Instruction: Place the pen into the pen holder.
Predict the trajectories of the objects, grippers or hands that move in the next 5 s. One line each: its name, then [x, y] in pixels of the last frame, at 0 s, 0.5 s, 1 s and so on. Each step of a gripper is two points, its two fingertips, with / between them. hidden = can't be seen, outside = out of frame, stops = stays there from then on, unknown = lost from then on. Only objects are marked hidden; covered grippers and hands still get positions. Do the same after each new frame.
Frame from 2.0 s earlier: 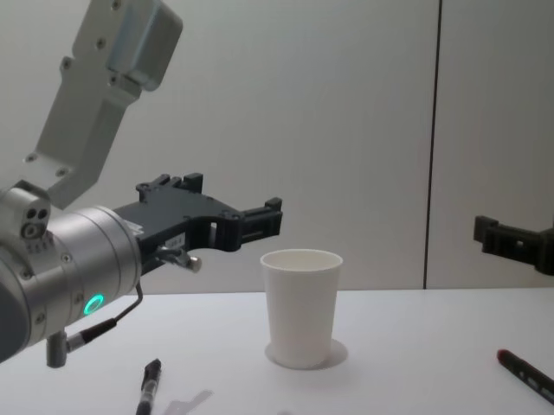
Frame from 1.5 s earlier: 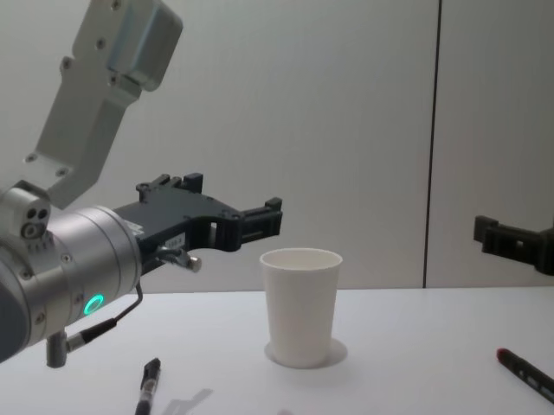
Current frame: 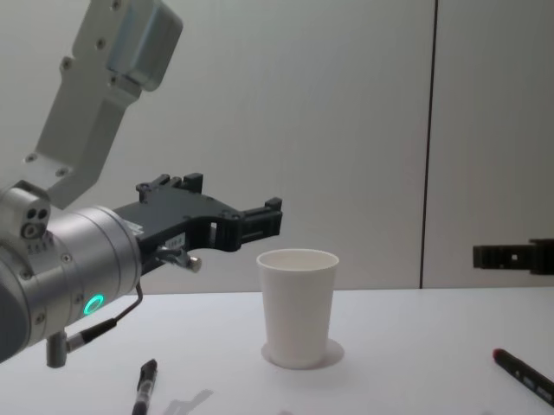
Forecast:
black marker with red ends: [547, 387] [547, 387] [547, 387] [547, 387] [547, 387] [547, 387] [547, 387] [547, 387] [546, 377] [539, 350] [526, 312]
right gripper: [477, 257]/[552, 252] [480, 278]/[552, 273] [487, 298]/[552, 294] [491, 316]/[552, 312] [486, 332]/[551, 329] [486, 346]/[543, 343] [497, 356]/[532, 352] [507, 366]/[521, 361] [507, 357]/[520, 352] [501, 328]/[513, 323] [488, 285]/[500, 280]

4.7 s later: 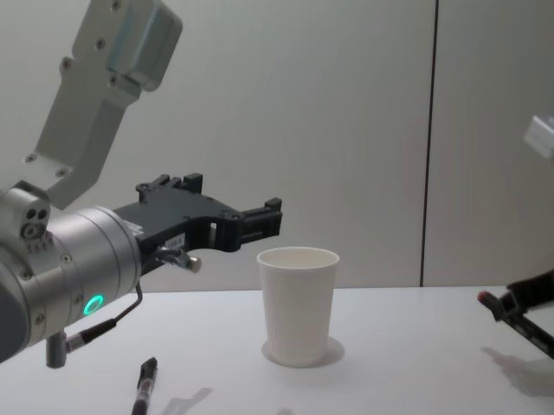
black marker with red ends: [534, 335] [519, 297] [499, 256] [473, 212] [428, 173] [376, 153] [344, 188] [316, 235] [297, 269] [290, 281] [286, 289]
right gripper: [497, 311]/[509, 306] [482, 267]/[494, 262] [463, 220]/[476, 215] [439, 173]/[452, 168] [401, 133]/[415, 127] [357, 115]/[373, 108] [329, 117]/[349, 110] [305, 124]/[329, 118] [290, 133]/[323, 125] [288, 143]/[337, 132] [309, 150]/[368, 140]

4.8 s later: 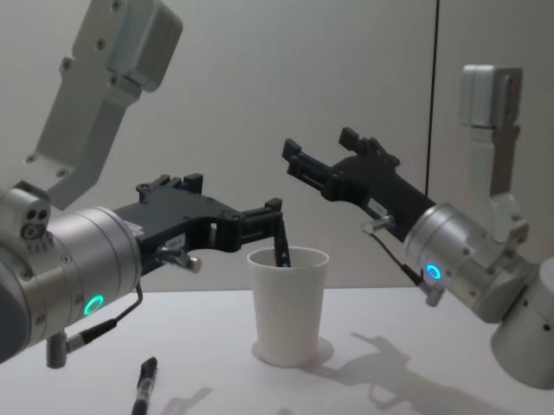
left gripper: [196, 182]/[276, 207] [196, 182]/[276, 207] [196, 182]/[276, 207] [196, 182]/[276, 207] [196, 182]/[276, 207] [195, 182]/[275, 208] [186, 188]/[266, 214] [166, 215]/[247, 241] [147, 258]/[228, 282] [133, 294]/[215, 313] [119, 330]/[201, 344]
right gripper: [287, 149]/[345, 136] [341, 153]/[401, 145] [396, 159]/[460, 152] [461, 186]/[528, 180] [513, 212]/[552, 208] [536, 229]/[552, 225] [542, 234]/[552, 231] stops

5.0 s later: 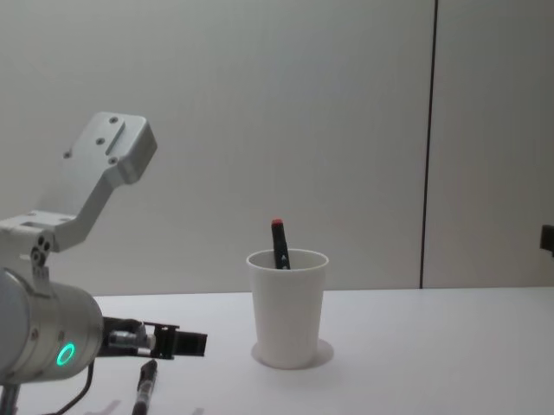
black and clear click pen: [145, 399] [145, 399] [145, 399] [145, 399] [143, 400] [141, 401] [145, 369] [152, 315] [167, 265] [209, 230] [251, 194]
left gripper: [119, 330]/[201, 344] [112, 345]/[193, 358] [104, 360]/[186, 371] [97, 374]/[178, 385] [113, 386]/[168, 392] [129, 397]/[157, 398] [140, 370]/[155, 370] [147, 318]/[160, 319] [160, 270]/[172, 272] [199, 236]/[211, 238] [237, 202]/[251, 204]

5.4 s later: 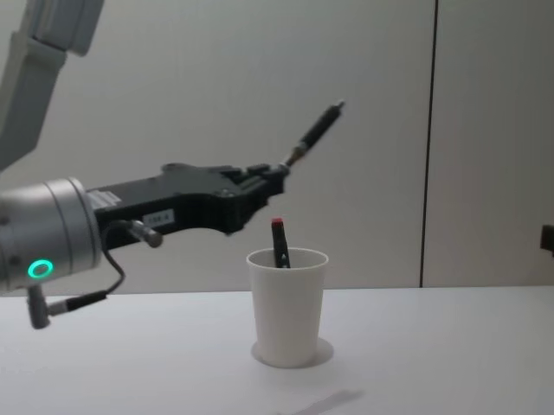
black and clear click pen: [285, 166] [319, 179] [354, 192] [389, 205] [390, 207] stops
left gripper: [268, 175]/[283, 177] [302, 187]/[317, 191] [336, 200]/[350, 204] [370, 213]/[383, 218] [371, 214]/[385, 220] stops
right gripper: [544, 237]/[552, 233] [544, 237]/[552, 233] [544, 237]/[552, 233] [544, 237]/[552, 233] [544, 233]/[552, 233] [544, 229]/[552, 233] [534, 211]/[552, 226] [515, 179]/[552, 210] [491, 152]/[529, 193] [461, 141]/[488, 190] [425, 149]/[447, 200]

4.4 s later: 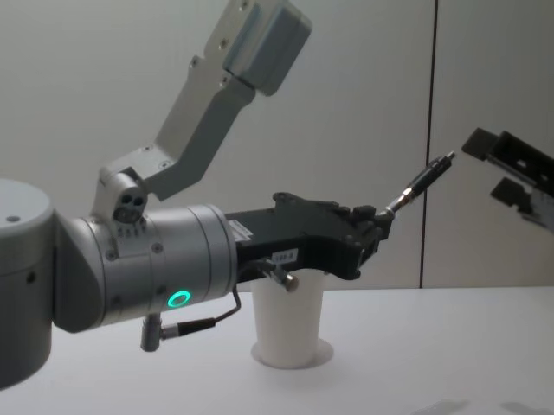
black and clear click pen: [392, 209] [392, 209] [392, 209] [392, 209] [393, 209] [397, 212] [403, 217] [407, 216] [411, 205] [416, 193] [421, 181]
left gripper: [373, 216]/[388, 222] [373, 216]/[388, 222] [373, 216]/[388, 222] [373, 216]/[388, 222] [373, 216]/[388, 222] [370, 214]/[393, 225] [364, 211]/[401, 229] [351, 204]/[416, 239] [347, 202]/[420, 243] stops
right gripper: [469, 140]/[497, 188] [430, 147]/[453, 199] [403, 155]/[422, 203] [392, 159]/[406, 195] [396, 161]/[404, 181] [401, 162]/[407, 176] [405, 162]/[411, 176] [407, 160]/[413, 174] [405, 151]/[412, 161] [406, 141]/[413, 149] [407, 132]/[416, 136]

